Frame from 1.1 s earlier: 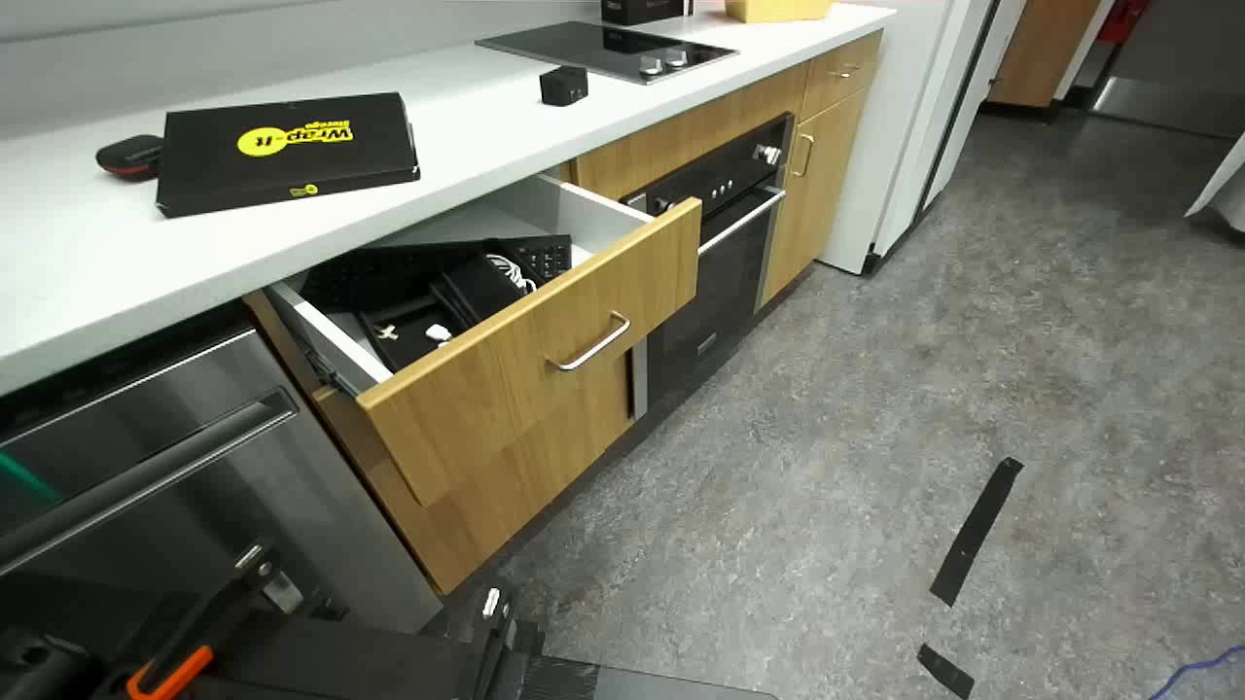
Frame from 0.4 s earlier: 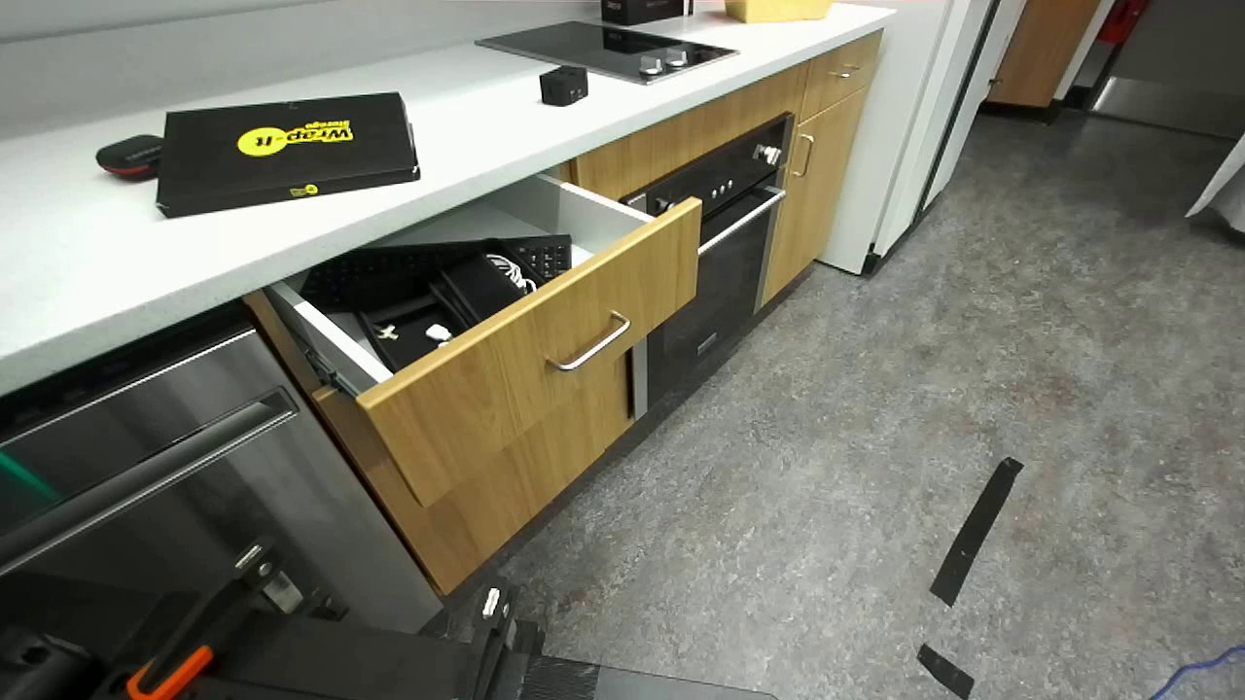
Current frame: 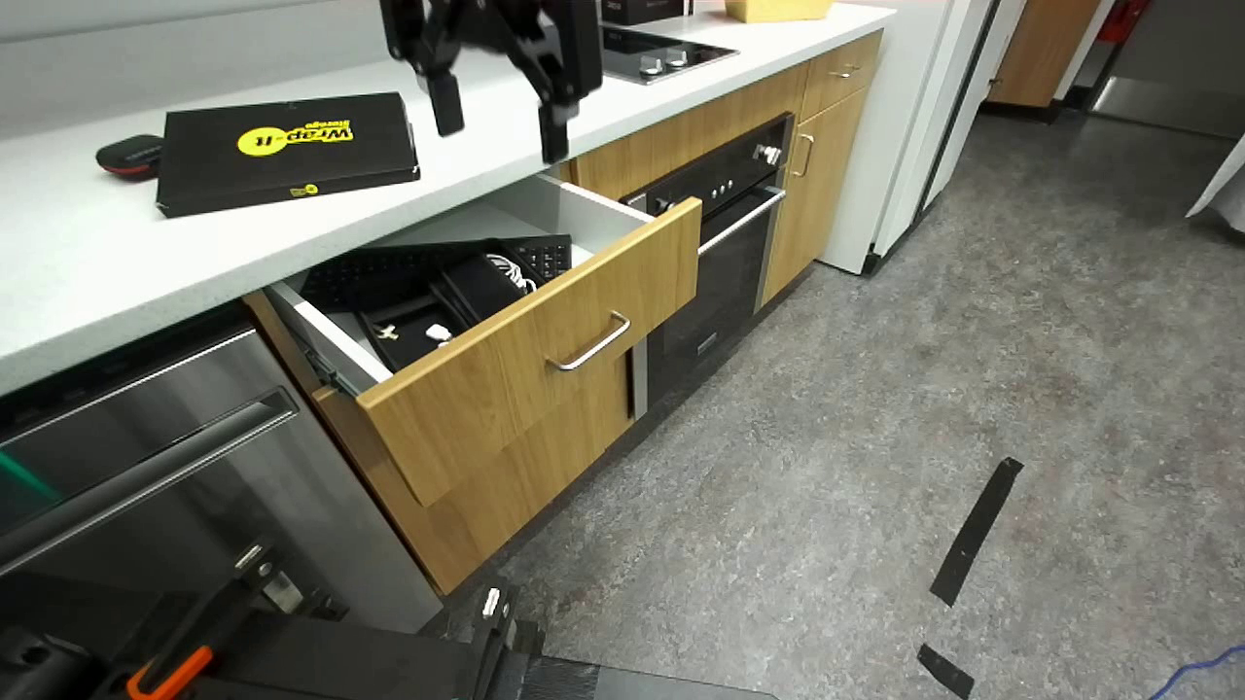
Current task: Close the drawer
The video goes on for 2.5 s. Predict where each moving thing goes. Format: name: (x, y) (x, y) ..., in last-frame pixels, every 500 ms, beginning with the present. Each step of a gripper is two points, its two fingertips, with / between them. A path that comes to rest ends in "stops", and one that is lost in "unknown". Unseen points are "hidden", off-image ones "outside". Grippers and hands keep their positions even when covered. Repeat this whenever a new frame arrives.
wooden drawer with metal handle: (492, 327) (492, 327) (492, 327) (492, 326) (484, 323) (445, 299)
black robot gripper: (451, 132)/(554, 159) (572, 278)/(652, 311) (603, 276)/(679, 305) (674, 325)/(737, 356) (628, 323)/(675, 358) (552, 288)/(598, 321)

